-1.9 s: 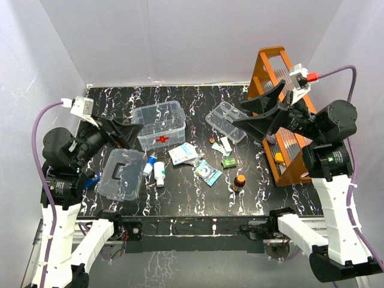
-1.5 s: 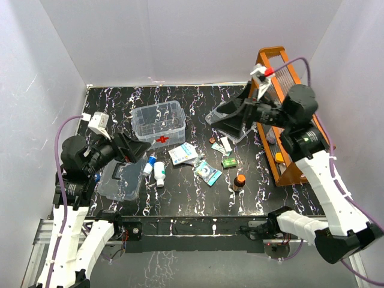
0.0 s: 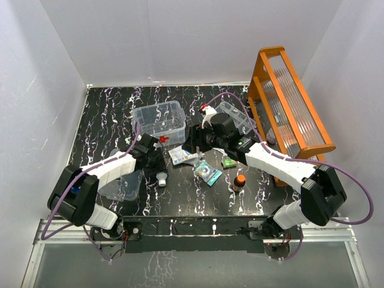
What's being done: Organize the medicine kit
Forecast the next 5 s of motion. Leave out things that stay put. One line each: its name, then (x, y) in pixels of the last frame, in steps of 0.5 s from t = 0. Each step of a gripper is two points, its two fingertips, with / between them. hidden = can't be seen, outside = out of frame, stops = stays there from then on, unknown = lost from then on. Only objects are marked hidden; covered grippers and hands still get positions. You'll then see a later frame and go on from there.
white bottle with green label: (160, 173) (163, 162) (170, 149) (176, 140) (178, 138) (179, 134) (180, 104) (176, 98) (172, 98) (168, 100) (162, 100)
robot's left gripper: (158, 174)/(167, 171) (162, 163)/(171, 163) (173, 137)/(179, 142) (176, 139)/(180, 147) (178, 141)/(181, 150) (164, 121)/(181, 134) (166, 115)/(176, 106) (172, 103)/(170, 89) (173, 96)/(171, 87) (171, 99)/(172, 91) (159, 96)/(167, 90)
robot's right gripper: (182, 146)/(193, 143) (182, 146)/(194, 143) (178, 132)/(189, 133) (174, 134)/(185, 134) (173, 140)/(182, 139) (179, 129)/(186, 128) (183, 100)/(189, 94) (175, 98)/(182, 91) (171, 99)/(178, 91) (170, 106)/(181, 95) (187, 112)/(202, 104)

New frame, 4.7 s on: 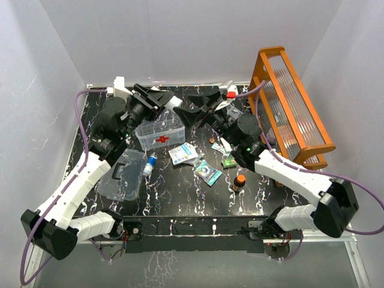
white bottle with green label: (167, 100) (159, 100) (167, 120) (176, 132) (178, 136) (179, 138) stops
robot's left gripper: (168, 99)/(172, 92) (160, 105)/(167, 100) (165, 120)/(173, 116) (174, 135)/(182, 132) (174, 137)/(183, 134) (175, 141)/(183, 139) (177, 139)/(184, 138) (176, 140)/(184, 138) (168, 116)/(180, 115) (145, 122)/(166, 126) (146, 131)/(166, 137)
robot's right gripper: (174, 106)/(188, 95) (188, 118)/(202, 112) (189, 127)/(202, 123) (190, 129)/(202, 125) (191, 130)/(205, 127) (192, 130)/(205, 127) (192, 132)/(206, 129) (195, 132)/(210, 131) (214, 136)/(233, 137) (230, 162)/(249, 164) (234, 173)/(248, 176)

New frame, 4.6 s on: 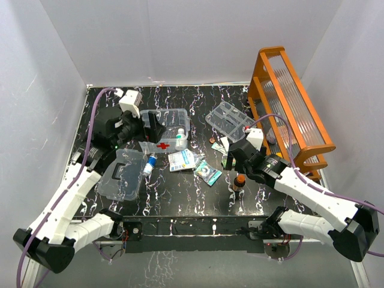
brown bottle with orange cap: (239, 183) (239, 183) (237, 183) (216, 179) (188, 174) (179, 174) (178, 175) (176, 178) (176, 169) (175, 130) (166, 129)
robot's left gripper: (144, 122)/(165, 127) (146, 131)/(166, 137) (152, 132)/(170, 140) (169, 145)/(179, 157) (179, 159)/(181, 171) (179, 165)/(180, 174) (179, 173)/(179, 181) (180, 174)/(180, 182) (179, 174)/(180, 179) (174, 133)/(181, 134) (165, 128)/(173, 127)
robot's right gripper: (230, 162)/(249, 165) (234, 174)/(248, 176) (238, 178)/(245, 179) (215, 173)/(221, 172) (189, 165)/(193, 162) (183, 165)/(185, 162) (181, 167)/(183, 163) (179, 168)/(181, 164) (178, 164)/(184, 155) (195, 146)/(208, 136) (196, 149)/(209, 141)

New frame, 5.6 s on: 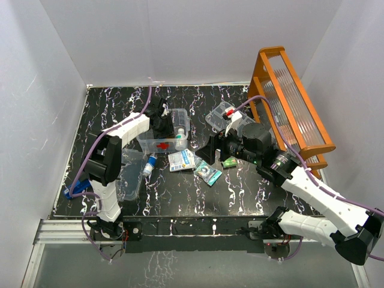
brown bottle with orange cap: (164, 138) (165, 139) (166, 139) (170, 138) (174, 139) stops
robot's left gripper: (167, 140)/(174, 138) (167, 142)/(175, 140) (168, 142)/(177, 140) (169, 141)/(176, 140) (167, 131)/(177, 129) (155, 123)/(167, 124) (150, 138)/(161, 138) (149, 144)/(160, 145) (150, 148)/(161, 150) (148, 147)/(160, 149) (148, 146)/(160, 147)
robot's right gripper: (195, 152)/(208, 144) (194, 154)/(207, 146) (194, 154)/(207, 146) (194, 154)/(207, 146) (196, 149)/(211, 144) (193, 162)/(202, 162) (190, 164)/(198, 164) (190, 161)/(191, 161) (184, 160)/(192, 162) (184, 159)/(194, 162) (184, 162)/(193, 166)

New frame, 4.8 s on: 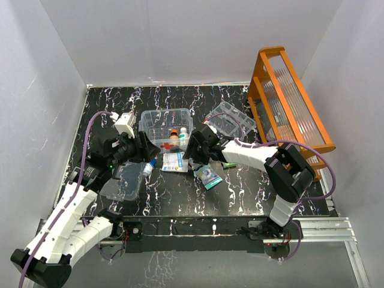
white and blue gauze packet: (175, 161) (174, 161) (172, 161) (179, 156) (181, 150) (179, 146) (182, 140) (179, 122) (168, 109) stops
robot's left gripper: (148, 148)/(160, 149) (148, 144)/(160, 145) (148, 143)/(161, 145) (158, 146)/(168, 152) (176, 147)/(184, 159) (183, 147)/(187, 152) (186, 145)/(187, 147) (177, 127)/(178, 128) (168, 110)/(169, 109) (167, 109)/(168, 108) (156, 112)/(161, 107)
robot's right gripper: (184, 158)/(194, 161) (182, 163)/(189, 166) (181, 164)/(182, 165) (184, 156)/(185, 157) (188, 148)/(189, 149) (188, 140)/(189, 141) (189, 130)/(196, 147) (194, 124)/(209, 130) (174, 118)/(186, 119) (169, 108)/(171, 109) (170, 110)/(171, 111)

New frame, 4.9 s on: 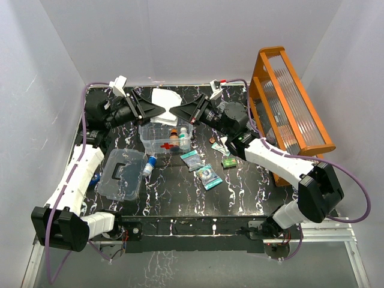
white and blue gauze packet: (166, 107) (161, 120) (156, 131) (157, 137) (157, 141) stops
robot's left gripper: (161, 113)/(164, 109) (127, 125)/(139, 119) (128, 135)/(139, 130) (128, 135)/(139, 130) (127, 134)/(139, 130) (127, 132)/(139, 128) (120, 125)/(140, 122) (127, 130)/(147, 126) (133, 130)/(151, 127) (138, 131)/(155, 128) (146, 136)/(159, 133)
robot's right gripper: (170, 109)/(171, 109) (164, 117)/(165, 117) (158, 132)/(160, 132) (156, 136)/(158, 137) (156, 138)/(164, 139) (161, 125)/(171, 125) (198, 143)/(211, 143) (207, 164)/(217, 162) (207, 170)/(217, 167) (207, 171)/(215, 168) (208, 170)/(211, 170)

